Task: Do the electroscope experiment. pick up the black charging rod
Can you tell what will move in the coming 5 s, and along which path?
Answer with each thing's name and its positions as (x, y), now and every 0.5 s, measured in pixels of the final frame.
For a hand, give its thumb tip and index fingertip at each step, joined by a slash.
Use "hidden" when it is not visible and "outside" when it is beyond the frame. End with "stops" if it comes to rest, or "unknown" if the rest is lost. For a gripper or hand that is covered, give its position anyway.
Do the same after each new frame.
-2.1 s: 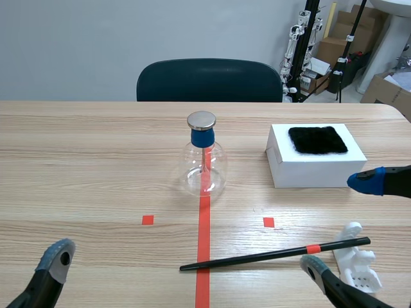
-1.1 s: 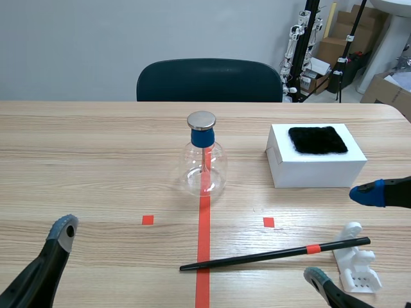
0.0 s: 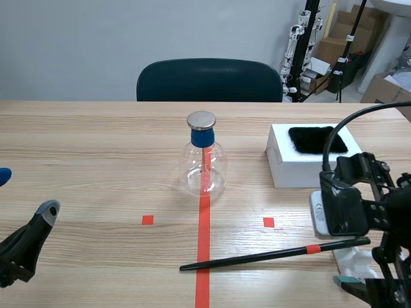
black charging rod with red band: (276, 255) (276, 255) (276, 255) (276, 255) (276, 254) (276, 254) (276, 251) (277, 248) (283, 246) (283, 211) (287, 184)
human hand: outside outside outside outside outside (17, 40)/(17, 53) outside outside outside (24, 66)/(19, 76) (39, 74)/(32, 86)
robot's left gripper: (27, 191) (44, 196) (45, 208) (53, 214) stops
robot's right gripper: (331, 237) (321, 247) (313, 256) (303, 243) (307, 246) (310, 246) (311, 246) (311, 246) (314, 244) (323, 214) (337, 180)

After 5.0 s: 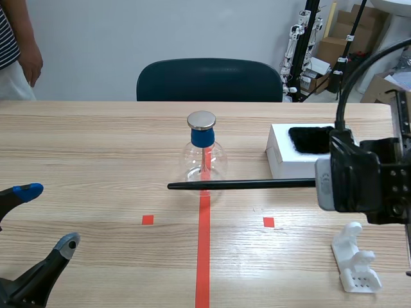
black charging rod with red band: (287, 184) (290, 169) (293, 176) (292, 173) (290, 169) (290, 169) (288, 170) (285, 171) stops
robot's right gripper: (337, 180) (352, 168) (377, 183) (381, 177) (380, 177) (380, 177) (379, 177) (377, 177) stops

